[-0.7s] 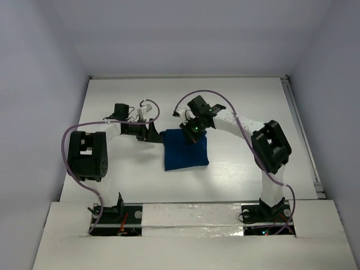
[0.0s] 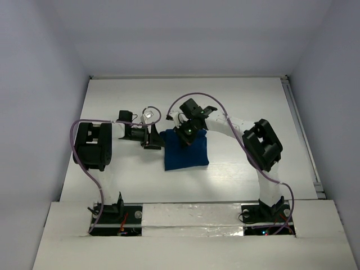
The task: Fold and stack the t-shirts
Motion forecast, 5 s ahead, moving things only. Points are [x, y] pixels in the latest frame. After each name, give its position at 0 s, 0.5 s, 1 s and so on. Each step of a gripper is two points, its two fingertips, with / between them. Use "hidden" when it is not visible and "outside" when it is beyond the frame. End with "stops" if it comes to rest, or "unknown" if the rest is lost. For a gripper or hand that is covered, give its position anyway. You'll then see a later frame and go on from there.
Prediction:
folded dark blue t-shirt: [186, 149] [188, 150] [188, 148] [183, 137] [171, 124] [145, 111] [120, 105] [110, 101] [106, 99] stops
robot's left gripper: [161, 148]/[167, 146] [173, 150]/[178, 147] [179, 152]/[180, 152] [175, 137]/[175, 137] [161, 123]/[162, 123] [135, 110]/[137, 110] [105, 103]/[107, 104] [100, 100]/[102, 101] [96, 99]/[98, 99] [92, 93]/[101, 96] [87, 60]/[99, 63]
robot's right gripper: [181, 148]/[181, 148] [181, 149]/[181, 149] [183, 150]/[183, 150] [186, 131]/[186, 131] [197, 120]/[197, 120] [197, 120]/[197, 120] [196, 121]/[196, 121] [196, 121]/[196, 121] [195, 121]/[195, 121] [195, 122]/[195, 122] [200, 117]/[200, 117]

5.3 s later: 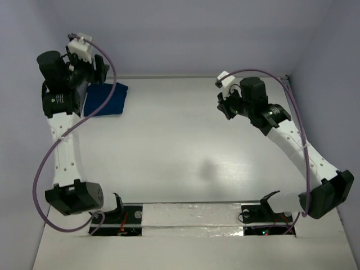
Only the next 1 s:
robot's left gripper: [94, 59]/[108, 64] [117, 116]/[128, 123] [109, 124]/[124, 129]
robot's right gripper: [216, 107]/[216, 107] [257, 104]/[257, 104] [263, 108]/[268, 106]

